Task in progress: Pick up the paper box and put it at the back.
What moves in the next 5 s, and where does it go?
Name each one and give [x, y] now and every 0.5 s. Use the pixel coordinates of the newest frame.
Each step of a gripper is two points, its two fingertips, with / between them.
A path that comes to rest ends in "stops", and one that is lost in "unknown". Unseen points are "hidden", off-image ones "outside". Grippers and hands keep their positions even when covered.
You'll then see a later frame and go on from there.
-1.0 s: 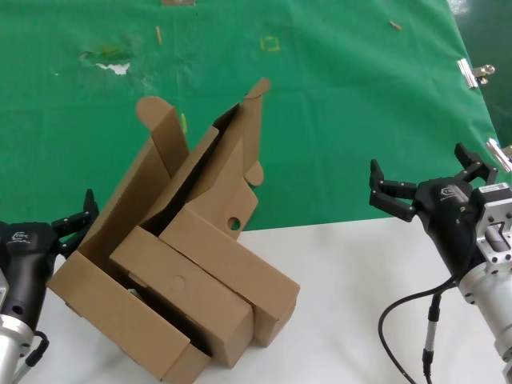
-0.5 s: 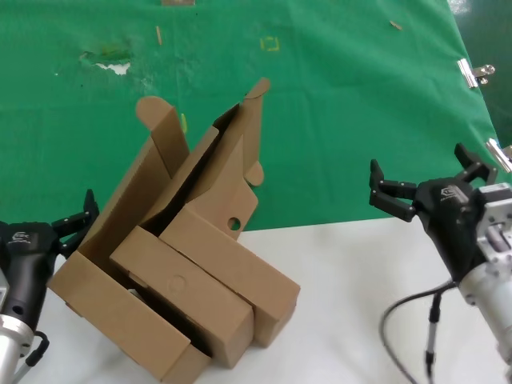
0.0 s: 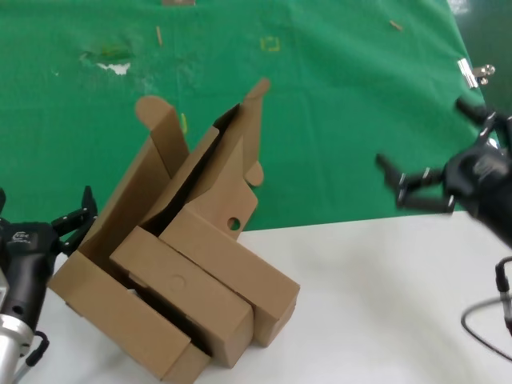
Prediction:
open brown cardboard box: [234, 228] [234, 228] [234, 228] [234, 228] [234, 226] [308, 182] [404, 102] [415, 78] [430, 87] [392, 104] [373, 123]
robot's left gripper: outside/[84, 193] [12, 189]/[74, 188] [31, 185]/[58, 184] [42, 183]/[49, 183] stops
robot's right gripper: [375, 170]/[449, 114] [329, 327]/[358, 242] [304, 363]/[323, 276] [284, 359]/[298, 286] [275, 334]/[281, 296] [279, 277]/[283, 266] [334, 171]/[336, 166] [360, 186]/[360, 181] [400, 179]/[400, 174] [360, 214]/[359, 210] [363, 229]/[362, 225]

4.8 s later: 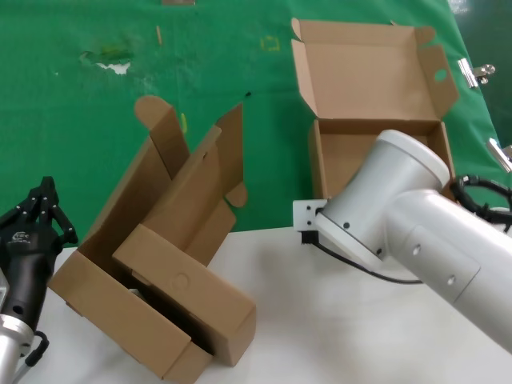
open brown cardboard box: [378, 122] [366, 124] [354, 126] [350, 131] stops
robot's left gripper: [42, 183]/[48, 183] [42, 183]/[48, 183] [42, 183]/[48, 183] [42, 183]/[48, 183] [42, 183]/[48, 183] [42, 183]/[48, 183] [37, 184]/[53, 183] [19, 187]/[68, 186] [5, 192]/[79, 190] outside/[86, 194] outside/[87, 195]
robot's right gripper: [361, 228]/[361, 224] [356, 217]/[355, 213] [347, 215]/[346, 211] [338, 216]/[337, 197] [343, 222]/[341, 173] [373, 185]/[385, 109] [306, 218]/[318, 135] [248, 226]/[272, 141] [233, 199]/[282, 122] [283, 163]/[355, 111] [366, 162]/[448, 142]

